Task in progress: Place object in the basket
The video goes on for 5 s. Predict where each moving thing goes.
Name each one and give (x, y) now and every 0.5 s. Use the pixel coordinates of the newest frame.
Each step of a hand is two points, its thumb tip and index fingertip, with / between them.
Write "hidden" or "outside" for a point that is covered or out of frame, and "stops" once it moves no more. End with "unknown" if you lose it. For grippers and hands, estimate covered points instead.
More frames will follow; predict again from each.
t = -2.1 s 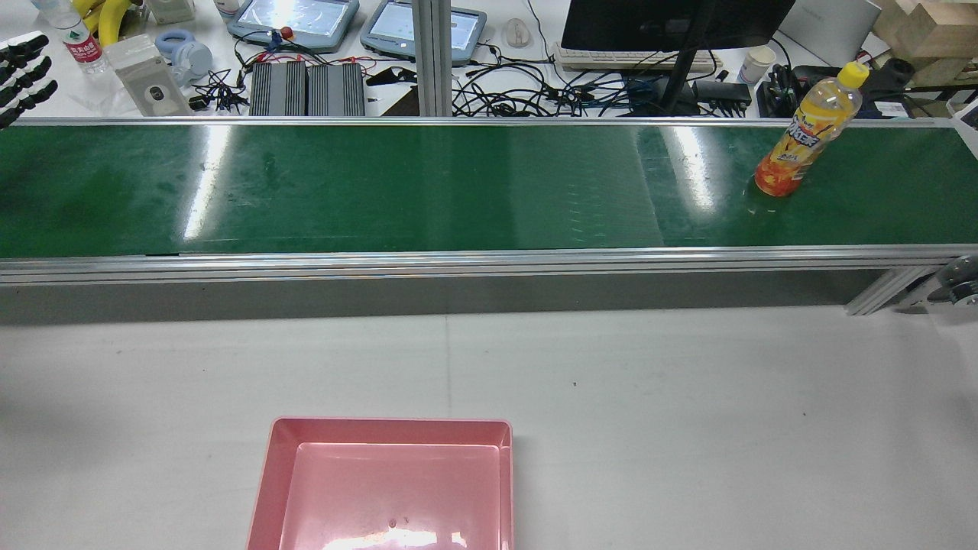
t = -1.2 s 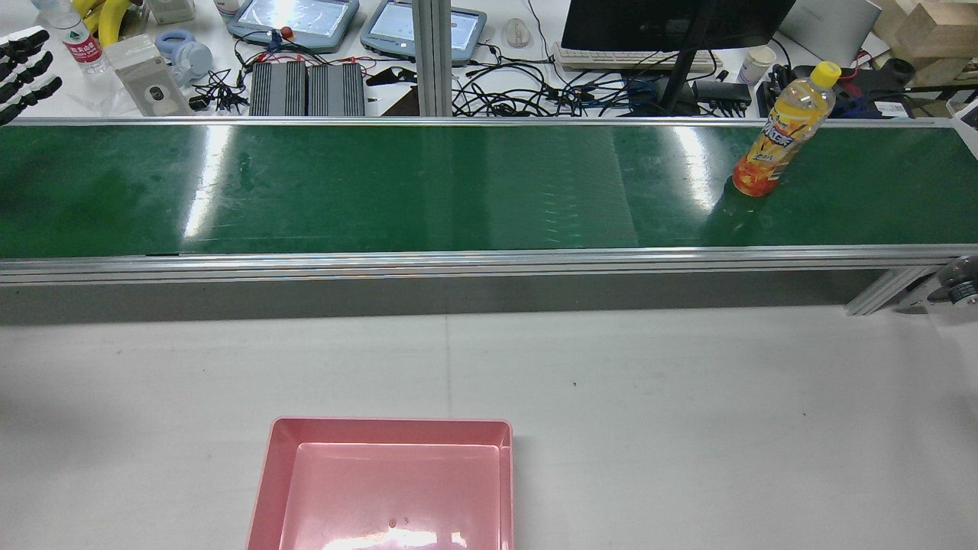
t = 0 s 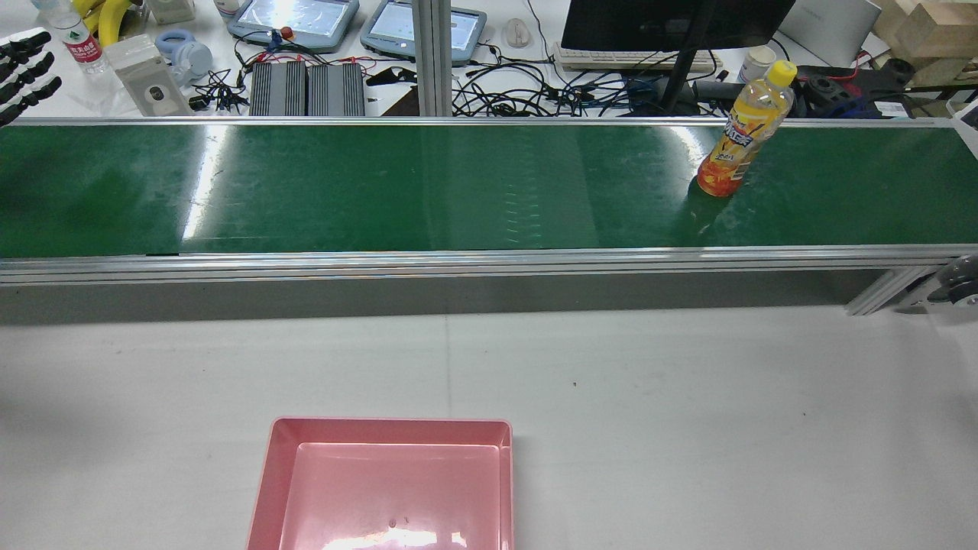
orange drink bottle with yellow cap: (746, 133) (730, 132) (714, 131) (698, 131) (683, 131) (667, 131) (652, 131) (636, 131) (621, 131) (604, 131) (587, 131)

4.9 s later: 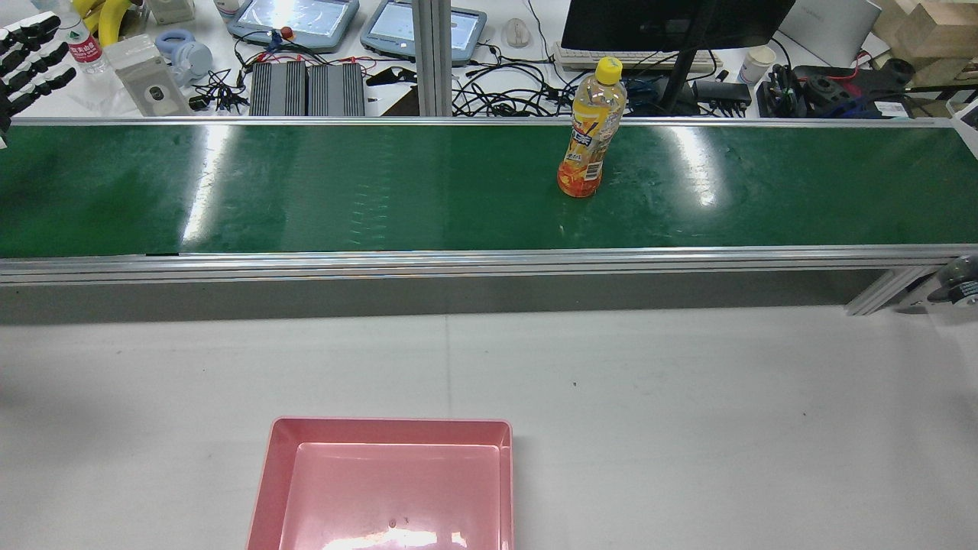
orange drink bottle with yellow cap: (591, 131) (575, 131) (558, 131) (541, 131) (525, 131) (509, 131) (491, 131) (475, 131) (458, 131) (442, 131) (425, 131)
five-fingered robot hand: (5, 145)/(60, 18) (6, 145)/(60, 18) (8, 145)/(61, 18) (18, 150)/(73, 25) (26, 156)/(83, 33) (26, 159)/(84, 34) (29, 157)/(84, 34) (29, 156)/(86, 32) (53, 153)/(107, 32) (133, 163)/(188, 49) (156, 134)/(208, 17)

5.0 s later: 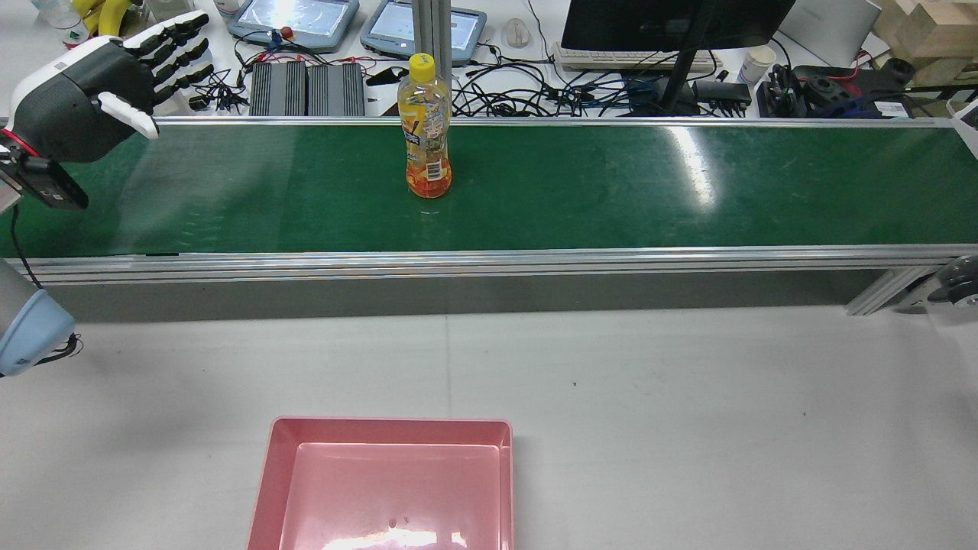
orange drink bottle with yellow cap: (425, 131) (407, 131) (391, 130) (374, 130) (356, 130) (339, 130) (321, 128) (312, 125) (317, 123) (322, 121) (337, 190)
five-fingered robot hand: (156, 134)/(208, 17) (216, 142)/(257, 23) (246, 148)/(285, 30) (272, 158)/(310, 40) (293, 155)/(327, 42) (307, 147)/(341, 37) (312, 148)/(347, 40) (327, 148)/(358, 64) (334, 138)/(348, 91) (341, 128)/(338, 118) (352, 205)/(365, 166)

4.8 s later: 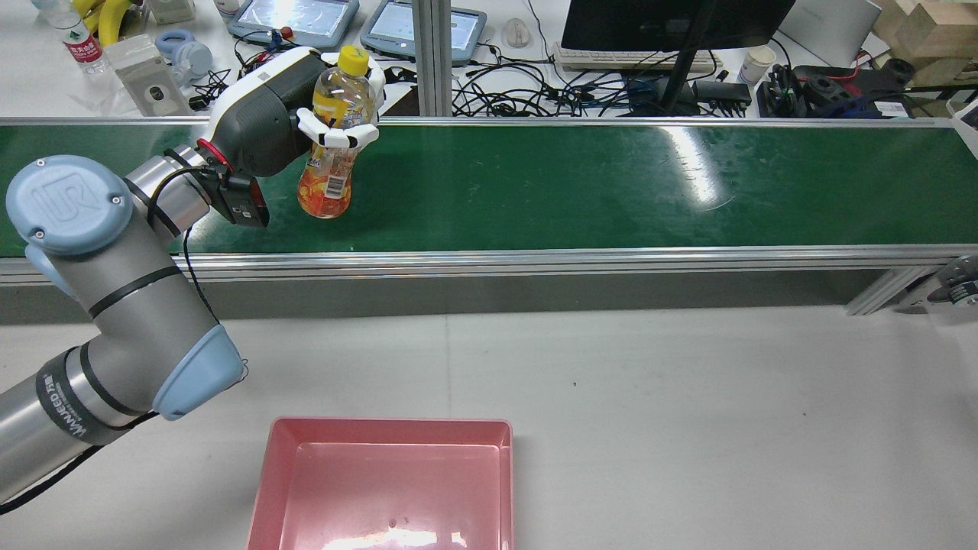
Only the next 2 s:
orange drink bottle with yellow cap: (336, 136) (338, 244) (350, 347) (336, 419) (333, 435)
five-fingered robot hand: (353, 144)/(350, 131) (351, 267)/(381, 200) (361, 383)/(410, 275) (342, 460)/(405, 350) (356, 497)/(402, 357)

